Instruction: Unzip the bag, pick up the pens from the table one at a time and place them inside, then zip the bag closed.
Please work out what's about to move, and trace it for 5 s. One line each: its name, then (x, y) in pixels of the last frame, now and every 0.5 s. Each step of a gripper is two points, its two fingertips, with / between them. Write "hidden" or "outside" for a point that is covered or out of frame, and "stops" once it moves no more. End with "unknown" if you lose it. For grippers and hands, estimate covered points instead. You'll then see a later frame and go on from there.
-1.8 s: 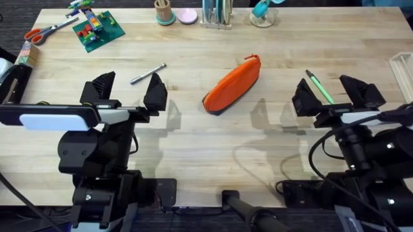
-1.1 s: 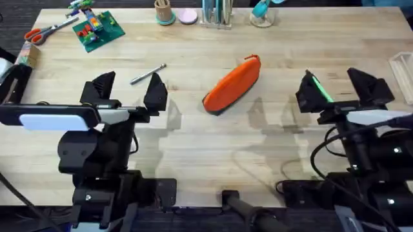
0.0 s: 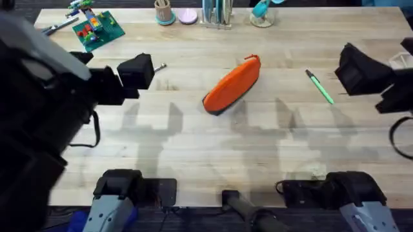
robot's left gripper: (92, 54)/(137, 54) (105, 61)/(146, 61) (115, 66)/(154, 66) (141, 59)/(174, 67) (181, 60)/(201, 75) (196, 67)/(215, 86) (202, 75)/(220, 93) (206, 83)/(218, 96) (213, 90)/(213, 90) stops
robot's right gripper: (352, 44)/(405, 40) (328, 49)/(371, 47) (308, 56)/(344, 56) (309, 55)/(345, 55) (309, 55)/(345, 55) (309, 53)/(345, 53) (309, 53)/(345, 53) (309, 53)/(345, 53) (309, 53)/(345, 53) (309, 53)/(345, 53) (303, 50)/(338, 49)

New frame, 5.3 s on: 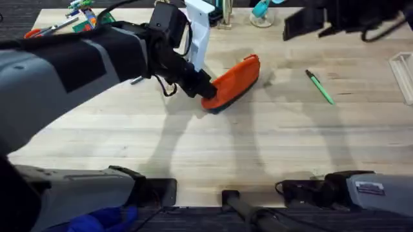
robot's right gripper: (287, 36)/(319, 33) (257, 43)/(283, 42) (245, 51)/(268, 50) (240, 59)/(261, 58) (243, 59)/(257, 59) (250, 59)/(250, 59) (251, 59)/(251, 59) (254, 54)/(254, 54) (255, 53)/(255, 53) (253, 47)/(253, 47) (243, 49)/(243, 49)

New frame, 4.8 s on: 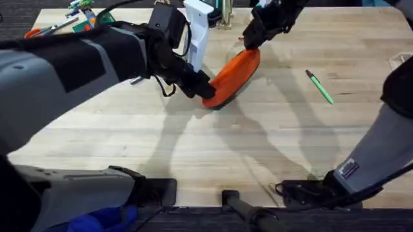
robot's right gripper: (248, 47)/(248, 47) (236, 52)/(236, 52) (236, 54)/(236, 54) (234, 57)/(234, 57) (233, 59)/(233, 59) (230, 60)/(230, 60) (229, 61)/(229, 61) (229, 61)/(229, 61) (211, 74)/(235, 63) (215, 76)/(240, 65) (232, 64)/(259, 55)

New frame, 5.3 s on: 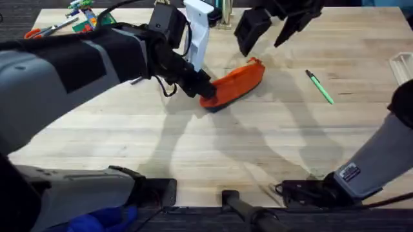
robot's right gripper: (245, 52)/(274, 44) (262, 46)/(292, 41) (306, 42)/(340, 41) (299, 47)/(331, 45) (269, 40)/(299, 30) (255, 51)/(281, 42) (252, 43)/(278, 34) (248, 49)/(273, 39) (246, 58)/(267, 50) (245, 61)/(262, 55) (250, 61)/(258, 58)

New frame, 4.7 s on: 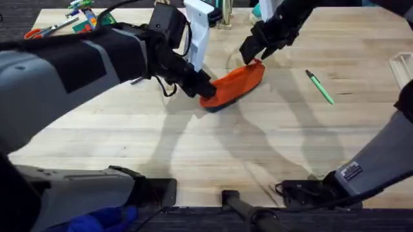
robot's right gripper: (247, 61)/(260, 57) (253, 60)/(256, 59) (255, 60)/(255, 60) (253, 58)/(253, 58) (252, 59)/(252, 59) (242, 62)/(242, 62) (227, 66)/(228, 66) (216, 69)/(217, 69) (213, 70)/(214, 70) (210, 72)/(210, 72) (210, 71)/(210, 71)

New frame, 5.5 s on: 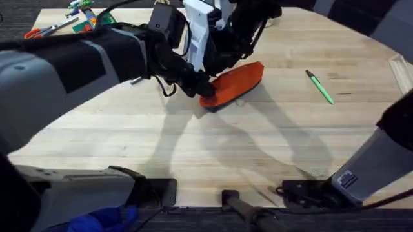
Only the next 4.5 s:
robot's left gripper: (212, 90)/(212, 90) (212, 90)/(212, 90) (212, 90)/(212, 90) (211, 90)/(211, 90) (211, 91)/(211, 91) (211, 90)/(212, 91) (203, 78)/(221, 92) (198, 67)/(219, 83) (171, 56)/(202, 76) (151, 73)/(186, 95)
robot's right gripper: (209, 72)/(209, 72) (204, 71)/(211, 71) (204, 70)/(225, 69) (204, 69)/(233, 67) (209, 68)/(237, 66) (228, 47)/(256, 47) (237, 45)/(264, 42) (240, 44)/(268, 39) (243, 51)/(270, 44) (255, 52)/(277, 40)

